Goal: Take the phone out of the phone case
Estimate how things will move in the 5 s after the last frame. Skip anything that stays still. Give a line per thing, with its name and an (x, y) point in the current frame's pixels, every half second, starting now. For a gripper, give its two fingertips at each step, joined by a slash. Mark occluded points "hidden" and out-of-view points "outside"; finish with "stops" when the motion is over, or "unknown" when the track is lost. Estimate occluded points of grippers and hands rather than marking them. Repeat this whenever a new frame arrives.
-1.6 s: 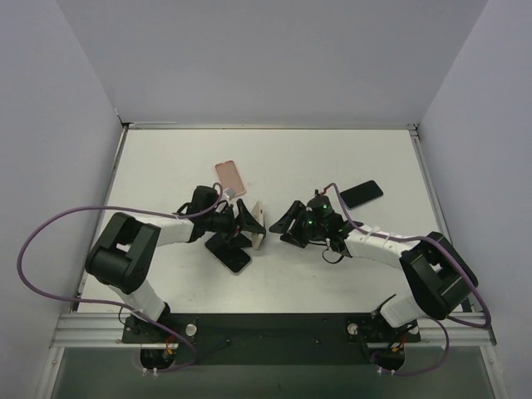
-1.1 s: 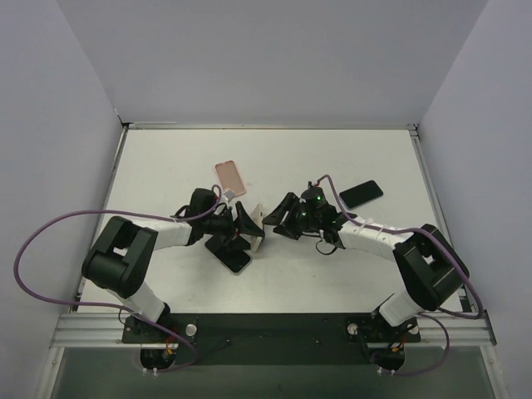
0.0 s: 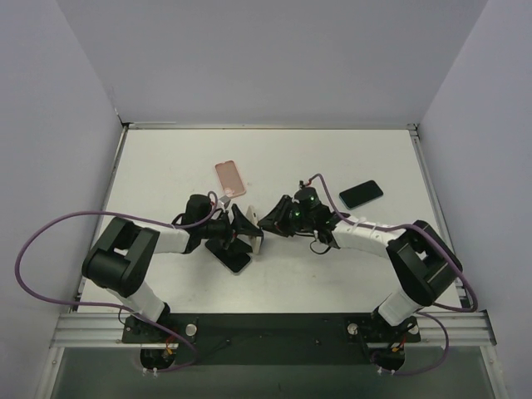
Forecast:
blue-edged phone: (254, 230) (257, 226) (259, 223) (260, 222) (260, 221) (262, 217) (264, 213) (263, 212) (264, 212) (266, 212) (267, 207)
translucent beige phone case: (254, 229) (257, 225) (258, 222) (258, 222) (259, 220) (261, 216) (263, 213) (262, 212) (263, 212) (265, 212) (266, 207)
robot's left gripper: (254, 248)/(263, 233) (255, 249)/(264, 234) (256, 242)/(264, 228) (256, 242)/(264, 227) (257, 241)/(264, 226) (258, 238)/(265, 223) (261, 234)/(266, 218) (260, 232)/(265, 216) (260, 236)/(266, 223) (263, 232)/(266, 220) (265, 227)/(265, 215)
robot's right gripper: (259, 226)/(261, 228) (264, 229)/(268, 232) (282, 237)/(282, 237) (289, 239)/(289, 239) (284, 234)/(291, 239) (277, 234)/(289, 240) (266, 229)/(279, 232) (266, 224)/(279, 228) (285, 213)/(294, 225) (264, 192)/(266, 212) (254, 194)/(255, 210)

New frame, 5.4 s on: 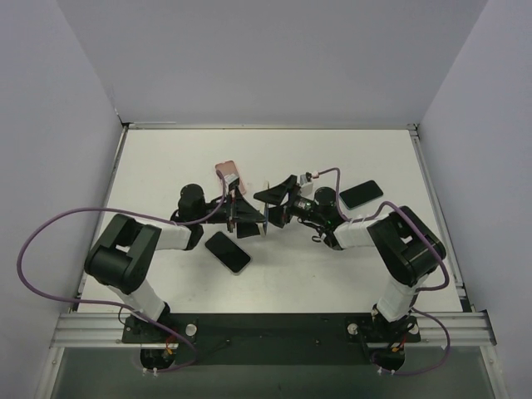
robot's left gripper: (265, 231)/(266, 219) (253, 217)/(263, 215) (254, 226)/(264, 227) (262, 224)/(270, 225) (264, 228)/(272, 229) (266, 220)/(270, 219) (265, 219)/(265, 219) (256, 220)/(266, 219) (248, 212)/(266, 217) stops

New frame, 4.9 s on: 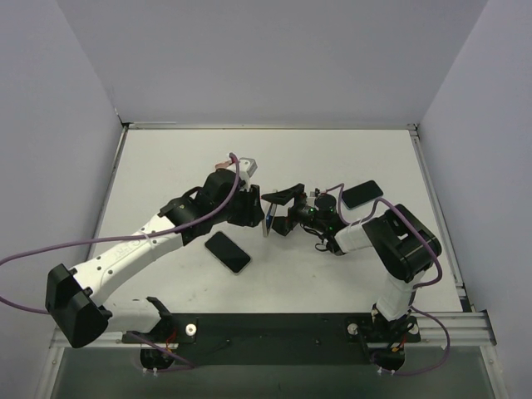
blue-edged phone: (270, 214) (270, 215) (270, 216) (271, 217) (272, 218) (274, 220) (276, 222) (275, 222) (274, 222) (279, 229) (280, 234)
robot's left gripper: (250, 212)/(264, 215) (253, 214)/(266, 218) (258, 216)/(262, 217) (255, 215)/(257, 215) (250, 215)/(256, 217) (249, 217)/(256, 219) (253, 222)/(259, 222) (257, 229)/(263, 230) (260, 230)/(264, 230) (268, 220)/(272, 221) (248, 226)/(253, 226)
robot's right gripper: (262, 199)/(262, 217) (261, 199)/(261, 218) (262, 200)/(262, 219) (263, 201)/(264, 219) (264, 203)/(265, 222) (265, 206)/(266, 225) (267, 208)/(270, 227) (264, 208)/(269, 225) (261, 207)/(266, 225) (275, 206)/(292, 216) (270, 220)/(289, 227)

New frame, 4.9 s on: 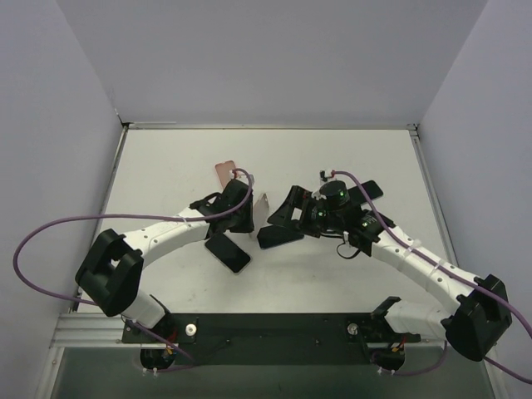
translucent beige phone case: (259, 215) (273, 193) (278, 187) stops
black phone in clear case: (228, 252) (228, 252) (228, 252) (228, 252) (228, 252) (230, 251) (229, 241) (224, 234) (225, 231) (226, 226) (226, 225)
robot's left gripper: (248, 226)/(253, 226) (256, 210)/(260, 209) (247, 201)/(270, 197) (181, 220)/(202, 206) (175, 230)/(195, 214) (181, 238)/(200, 222) (203, 247)/(214, 229) (213, 241)/(225, 229) (208, 238)/(224, 226) (211, 239)/(224, 230) (213, 242)/(223, 236)
robot's right gripper: (269, 220)/(288, 227) (294, 215)/(314, 225) (306, 222)/(329, 230) (229, 248)/(252, 235) (228, 270)/(248, 254) (229, 269)/(245, 257) (228, 245)/(247, 246) (216, 245)/(231, 253) (216, 235)/(228, 247) (218, 228)/(229, 242) (218, 227)/(229, 242)

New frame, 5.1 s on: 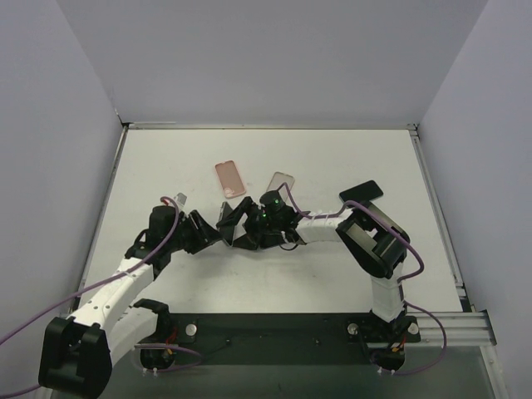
black phone in clear case: (226, 224) (226, 224) (227, 224) (229, 217) (225, 213) (222, 213) (221, 213) (220, 211) (220, 210) (224, 212) (226, 213)
robot's left gripper: (214, 241)/(223, 235) (215, 238)/(222, 233) (220, 233)/(220, 233) (222, 223)/(223, 223) (212, 217)/(213, 217) (212, 217)/(213, 216) (211, 217)/(212, 217) (211, 218)/(211, 217) (210, 217)/(211, 215) (216, 225)/(218, 212) (216, 227)/(217, 212)
robot's right gripper: (219, 227)/(229, 241) (219, 227)/(229, 241) (219, 227)/(230, 242) (223, 217)/(232, 232) (241, 204)/(249, 220) (232, 211)/(240, 227) (224, 218)/(226, 230) (224, 215)/(224, 222) (223, 209)/(223, 210) (229, 213)/(229, 215) (231, 214)/(231, 216)

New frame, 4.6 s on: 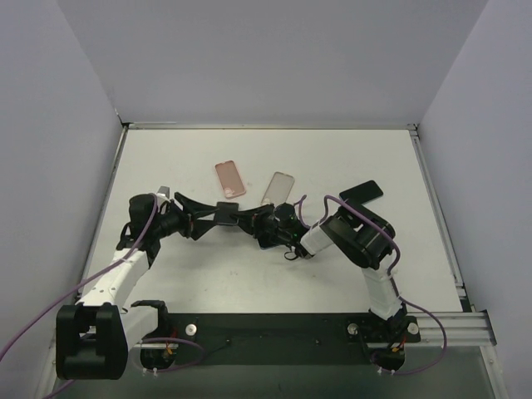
black phone in clear case: (226, 214) (227, 213) (227, 213) (227, 211) (227, 208) (223, 194) (216, 172) (212, 168) (234, 220) (232, 220) (230, 217)
robot's left gripper: (216, 222)/(218, 208) (216, 232)/(217, 216) (215, 230)/(216, 219) (215, 224)/(215, 219) (215, 222)/(215, 219) (211, 195)/(210, 192) (203, 166)/(203, 166) (201, 171)/(193, 161) (195, 192)/(190, 176) (220, 231)/(219, 210) (231, 227)/(230, 217)
robot's right gripper: (230, 215)/(230, 217) (232, 214)/(232, 216) (232, 214)/(232, 215) (232, 214)/(232, 215) (232, 214)/(232, 215) (227, 193)/(226, 194) (217, 169)/(216, 171) (215, 174)/(215, 176) (239, 221)/(240, 222) stops

